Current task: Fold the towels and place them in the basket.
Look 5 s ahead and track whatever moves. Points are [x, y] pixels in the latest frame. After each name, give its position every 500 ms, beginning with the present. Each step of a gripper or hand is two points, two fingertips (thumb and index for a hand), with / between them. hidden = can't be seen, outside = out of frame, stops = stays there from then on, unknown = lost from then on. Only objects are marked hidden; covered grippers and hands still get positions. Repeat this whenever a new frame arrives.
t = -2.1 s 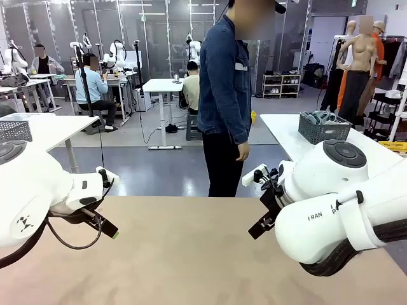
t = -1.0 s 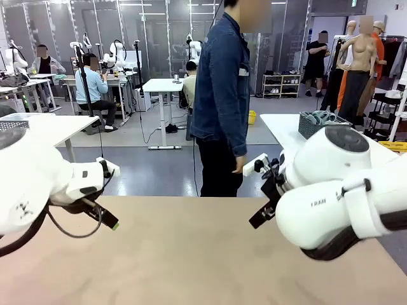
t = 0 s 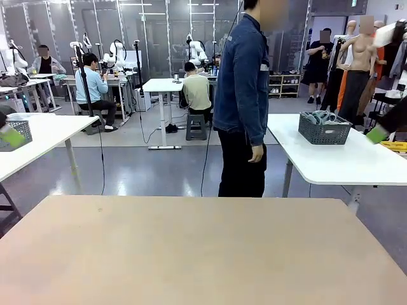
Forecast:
dark gray plastic basket: [324, 129] [324, 129] [324, 129] [318, 127] [312, 114] [323, 91] [331, 75] [329, 93] [317, 122] [338, 144] [377, 154]
green towel: hidden hidden hidden hidden hidden hidden [308, 101] [304, 111] [306, 115] stops
blue-gray towel: [321, 120] [321, 120] [321, 120] [315, 118] [305, 116] [299, 117] [294, 118] stops
light gray towel: hidden hidden hidden hidden hidden hidden [324, 90] [312, 116] [308, 127] stops
green towel: hidden hidden hidden hidden hidden hidden [304, 107] [296, 113] [293, 116] stops
hand on the left: [249, 161]/[257, 162] [266, 161]/[275, 161] [320, 130]/[321, 136] [328, 120]/[330, 127] [320, 108]/[322, 115] [331, 86]/[333, 93] [339, 72]/[341, 78] [334, 87]/[336, 94] [306, 119]/[307, 126] [266, 153]/[265, 159] [238, 171]/[236, 178]
hand on the right: outside outside outside outside outside outside [311, 69]/[314, 73] [312, 80]/[316, 83] [309, 109]/[316, 110] [328, 130]/[338, 130] [349, 135]/[361, 134]
robot's left gripper: [20, 144]/[1, 139] outside stops
robot's right gripper: [398, 123]/[371, 138] outside/[403, 118] outside/[398, 121] stops

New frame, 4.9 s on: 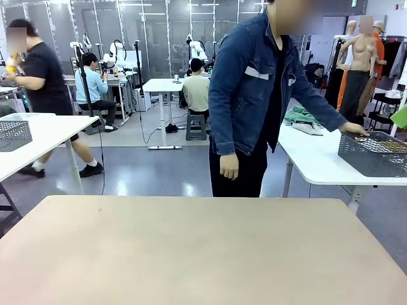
green towel: [308, 116] [308, 116] [309, 116] [300, 120] [251, 137] [202, 154] [183, 168] [182, 193] [176, 238] [177, 242] [179, 246]
hand on the left: [236, 173]/[233, 180] [248, 166]/[247, 171] [254, 168]/[263, 170] [240, 165]/[249, 169] [211, 157]/[216, 162] [183, 148]/[184, 156] [162, 148]/[163, 156] [145, 157]/[145, 166] [123, 172]/[119, 185] [130, 173]/[127, 185] [138, 175]/[135, 186]
hand on the right: [356, 135]/[369, 135] [321, 131]/[329, 128] [294, 122]/[300, 119] [290, 119]/[295, 116] [253, 126]/[255, 127] [216, 132]/[216, 138] [205, 144]/[203, 151] [219, 159]/[216, 166] [244, 171]/[240, 180] [245, 174]/[245, 183] [246, 178]/[250, 186]

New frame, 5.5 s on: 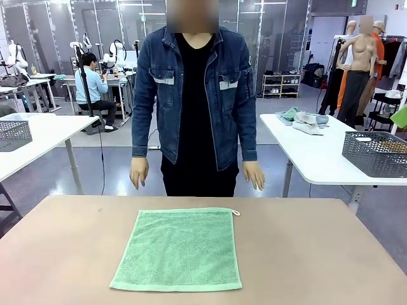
blue-gray towel: [294, 118] [294, 118] hidden hidden [294, 118] [296, 115] [297, 109] [299, 103] [292, 106] [284, 118] [288, 127]
hand on the left: [146, 176]/[143, 186] [160, 182]/[159, 188] [203, 177]/[202, 183] [251, 159]/[249, 166] [262, 149]/[265, 152] [270, 136]/[275, 139] [283, 120]/[286, 124] [296, 105]/[298, 110] [299, 105]/[299, 112] [300, 119]/[299, 126] [310, 120]/[307, 127]
hand on the right: [247, 181]/[255, 189] [246, 160]/[250, 167] [259, 139]/[263, 143] [275, 115]/[280, 114] [284, 110]/[289, 108] [287, 105]/[292, 103] [287, 95]/[293, 93] [288, 85]/[294, 83] [290, 84]/[295, 82] [289, 91]/[294, 90] [290, 97]/[295, 97]
robot's left gripper: outside outside outside [11, 217]/[22, 188] [48, 270]/[60, 236] [73, 274]/[80, 243] [73, 274]/[81, 243] [84, 287]/[96, 253] [100, 298]/[115, 265] [115, 295]/[126, 263] [112, 298]/[122, 267]
robot's right gripper: outside/[397, 121] outside/[397, 121] outside/[391, 128] [327, 180]/[331, 213] [293, 228]/[300, 263] [280, 240]/[283, 275] [280, 239]/[283, 273] [267, 250]/[269, 284] [246, 268]/[248, 301] [241, 271]/[243, 302] [236, 272]/[239, 302]

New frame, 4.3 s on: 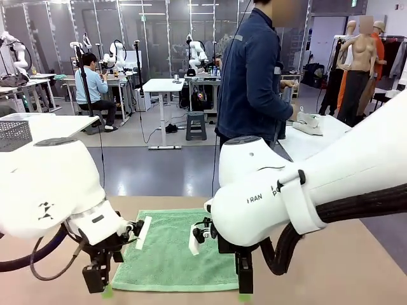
blue-gray towel: [284, 111] [286, 128] [291, 125] [296, 133] [300, 140] [299, 141] [296, 140] [296, 140] [295, 140] hidden hidden
hand on the left: [297, 112]/[296, 119] [305, 128]/[303, 135] [316, 107]/[314, 114] [300, 124]/[300, 129] [283, 141]/[286, 144] [292, 139]/[292, 143] [306, 133]/[304, 140] [315, 140]/[318, 143] [314, 144]/[319, 147] [314, 144]/[319, 147] outside
hand on the right: [292, 86]/[297, 85] [286, 97]/[290, 98] [297, 96]/[302, 95] outside outside outside [289, 113]/[293, 113] outside outside outside outside
robot's left gripper: [110, 296]/[122, 263] [114, 298]/[124, 266] [112, 300]/[121, 268] [109, 304]/[118, 274] outside/[120, 276] [116, 300]/[121, 280] [119, 291]/[120, 287] [118, 288]/[118, 287] [117, 280]/[118, 279] [120, 258]/[120, 257] [117, 251]/[117, 250]
robot's right gripper: [242, 271]/[244, 303] [238, 270]/[240, 300] [235, 276]/outside [234, 280]/outside [234, 280]/outside [233, 293]/[233, 295] [232, 290]/[232, 297] [232, 290]/[232, 292] [232, 276]/[232, 278] [228, 261]/[228, 263] [227, 256]/[227, 258]

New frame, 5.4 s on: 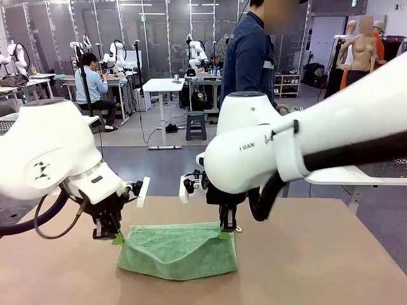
green towel: [178, 251] [178, 249] [178, 246] [178, 246] stops
blue-gray towel: hidden hidden [296, 139] [296, 139] [296, 139] [296, 139] [296, 139] hidden hidden hidden [317, 151]
hand on the left: outside outside [259, 169]/[268, 170] [258, 171]/[267, 173] [263, 166]/[272, 168] [288, 147]/[294, 149] [299, 141]/[304, 144] outside outside outside outside
robot's left gripper: [121, 244]/[121, 243] [129, 222]/[129, 221] [131, 222]/[131, 221] [131, 223]/[131, 222] [136, 222]/[136, 221] [135, 219]/[135, 218] [136, 220]/[136, 219] [132, 221]/[132, 221] [133, 223]/[133, 221] [133, 225]/[133, 209] [134, 220]/[134, 204]
robot's right gripper: [223, 237]/[223, 239] [222, 225]/[222, 226] [224, 221]/[224, 222] [223, 221]/[223, 222] [223, 222]/[223, 223] [225, 220]/[225, 222] [224, 221]/[224, 222] [226, 221]/[226, 222] [225, 221]/[225, 223] [225, 211]/[226, 225] [225, 208]/[226, 223]

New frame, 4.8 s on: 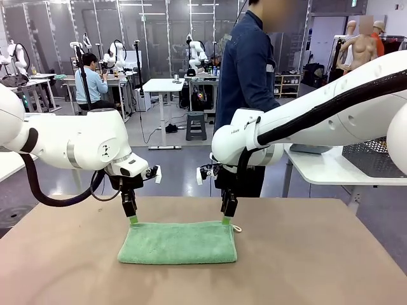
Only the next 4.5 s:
blue-gray towel: [310, 146] [324, 158] [327, 163] stops
hand on the left: outside [334, 153]/[340, 158] [338, 163]/[344, 168] [335, 165]/[340, 170] outside outside outside outside outside [256, 153]/[262, 156]
robot's left gripper: [135, 221]/[134, 209] [133, 219]/[131, 204] [108, 230]/[101, 216] [92, 240]/[84, 224] [91, 236]/[83, 220] [74, 231]/[61, 212] [55, 204]/[41, 185] [38, 198]/[23, 178] [41, 200]/[27, 179] [41, 200]/[27, 179]
robot's right gripper: [224, 211]/[225, 224] [226, 209]/[223, 222] [228, 218]/[209, 223] [233, 221]/[212, 227] [233, 221]/[211, 227] [243, 232]/[216, 236] [250, 237]/[222, 239] [247, 240]/[219, 241] [246, 242]/[219, 242] [233, 244]/[227, 245]

